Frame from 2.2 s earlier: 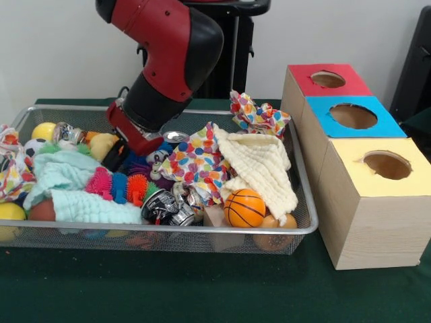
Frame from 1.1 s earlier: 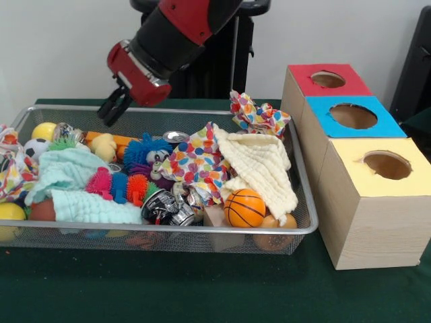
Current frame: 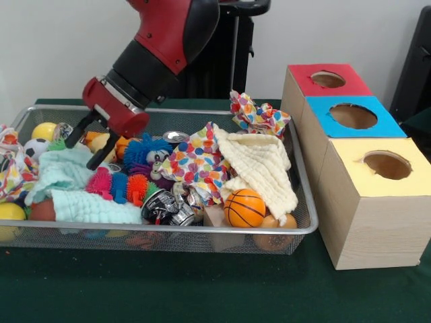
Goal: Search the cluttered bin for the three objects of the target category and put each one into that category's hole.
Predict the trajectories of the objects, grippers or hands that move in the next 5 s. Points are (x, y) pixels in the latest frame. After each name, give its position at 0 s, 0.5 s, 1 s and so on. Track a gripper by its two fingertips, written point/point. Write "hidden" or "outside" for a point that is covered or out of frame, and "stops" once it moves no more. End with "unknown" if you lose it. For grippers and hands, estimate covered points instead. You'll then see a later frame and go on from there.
mint green cloth: (75, 188) (75, 188) (74, 191) (75, 192) (107, 180) (150, 169) (169, 164) (209, 137) (232, 124) (223, 135) (219, 136)
multicoloured spiky caterpillar toy: (123, 187) (123, 187) (122, 186) (123, 187) (137, 181) (157, 173) (177, 170) (180, 174) (179, 180) stops
crushed clear plastic bottle: (114, 170) (114, 170) (114, 170) (114, 170) hidden hidden (139, 140) (136, 146) (133, 152) stops
crumpled polka-dot paper: (12, 165) (13, 164) (20, 161) (25, 164) (33, 176) (55, 186) stops
crumpled polka-dot paper: (198, 164) (198, 164) (198, 164) (198, 163) (203, 159) (211, 152) (220, 150) (245, 140) (260, 135) (256, 139) (255, 140)
crumpled polka-dot paper: (259, 116) (259, 116) (259, 116) (259, 116) (259, 116) (259, 116) (260, 116) (273, 116) (282, 116) (281, 115) (280, 112)
cream cloth: (259, 170) (259, 170) (259, 170) (259, 170) (260, 169) (261, 167) (263, 167) (269, 167) stops
long orange toy brick: hidden hidden hidden hidden hidden hidden (139, 168) (137, 177) (135, 183) stops
red ball: hidden hidden (43, 203) (44, 204) (53, 202) hidden (125, 194) (114, 193) (104, 192) stops
crushed black can: (167, 209) (167, 209) (167, 209) (168, 210) (177, 214) (187, 220) stops
gripper: (84, 161)/(67, 144) (74, 181)/(57, 165) (58, 191)/(46, 179) (53, 191)/(53, 191) (109, 165)/(109, 164) (160, 139)/(160, 139) (184, 143)/(184, 143) (228, 123)/(228, 123) (272, 103)/(272, 102) (247, 126)/(243, 120) (239, 131)/(227, 115)

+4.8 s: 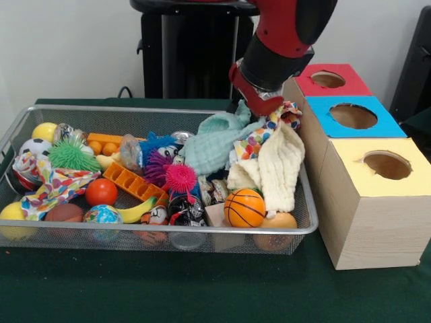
crumpled polka-dot paper: (255, 143) (257, 135) stops
crumpled polka-dot paper: (280, 114) (278, 108) stops
gripper: (239, 132)/(227, 117) (224, 111)/(214, 96) (208, 92)/(199, 77) (193, 105)/(182, 90) (160, 122)/(150, 106) (136, 129)/(128, 112) (129, 137)/(121, 121) (134, 109)/(128, 92) (141, 82)/(134, 65) (142, 97)/(137, 81) (121, 103)/(118, 88)

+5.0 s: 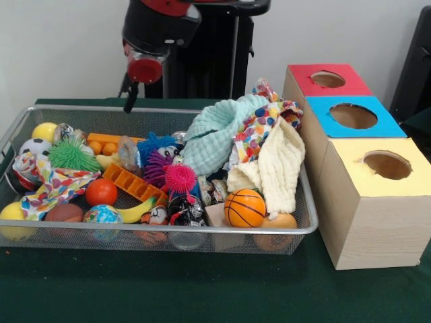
gripper: (127, 105)/(124, 90) (117, 96)/(109, 82) (140, 105)/(123, 94) (158, 120)/(137, 112) (162, 137)/(141, 131) (171, 142)/(149, 137) (164, 141)/(142, 136) (153, 141)/(131, 136) (151, 145)/(129, 140) (145, 152)/(123, 147) (138, 147)/(116, 143)

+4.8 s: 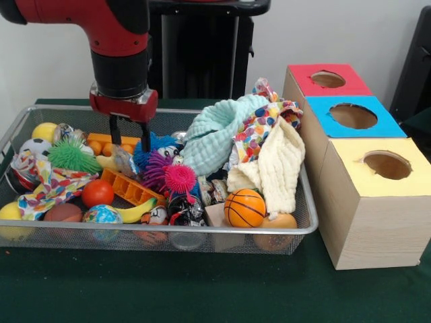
crushed clear plastic bottle: (125, 161) (125, 161) (125, 161) (123, 164) (121, 166) (120, 166) (121, 166) (121, 167) (120, 168) (122, 171) (125, 174)
gripper: (141, 151)/(119, 147) (139, 144)/(117, 141) (145, 145)/(123, 143) (140, 151)/(118, 148) (131, 160)/(108, 157) (124, 162)/(102, 159) (117, 161)/(94, 158) (114, 160)/(91, 158) (117, 165)/(94, 163) (121, 173)/(98, 171) (119, 174)/(103, 172)

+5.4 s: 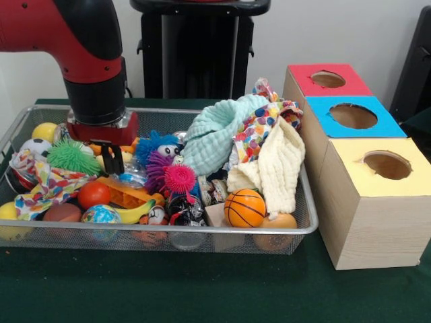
crushed clear plastic bottle: (127, 176) (126, 175) (125, 175) (125, 175) (125, 175) (125, 178) (120, 178) (119, 177) (121, 177) (131, 178) (142, 174)
crumpled polka-dot paper: (48, 186) (48, 186) (48, 186) (48, 186) (48, 186) (46, 186) (38, 184) stops
long orange toy brick: (129, 194) (129, 194) (129, 194) (129, 194) (129, 194) (127, 196) (118, 199) stops
red ball: (94, 196) (94, 196) (94, 196) (94, 196) (94, 196) (90, 198) (79, 204) stops
gripper: (113, 174)/(113, 174) (105, 170)/(105, 170) (88, 154)/(88, 154) (116, 153)/(90, 150) (122, 155)/(95, 150) (122, 169)/(99, 163) (113, 177)/(93, 169) (107, 180)/(87, 171) (110, 182)/(92, 174) (130, 183)/(112, 177) (155, 187)/(138, 183)

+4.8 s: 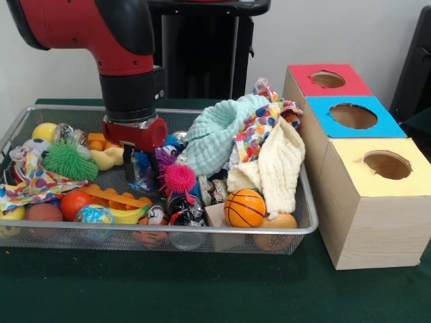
crushed clear plastic bottle: (142, 175) (141, 174) (123, 177) stops
gripper: (153, 187)/(135, 182) (158, 186)/(158, 186) (166, 172)/(166, 172) (154, 133)/(154, 133) (129, 126)/(109, 115) (116, 143)/(97, 130) (118, 148)/(101, 135) (109, 145)/(93, 131) (131, 131)/(115, 115) (155, 145)/(142, 127) (163, 154)/(152, 136)

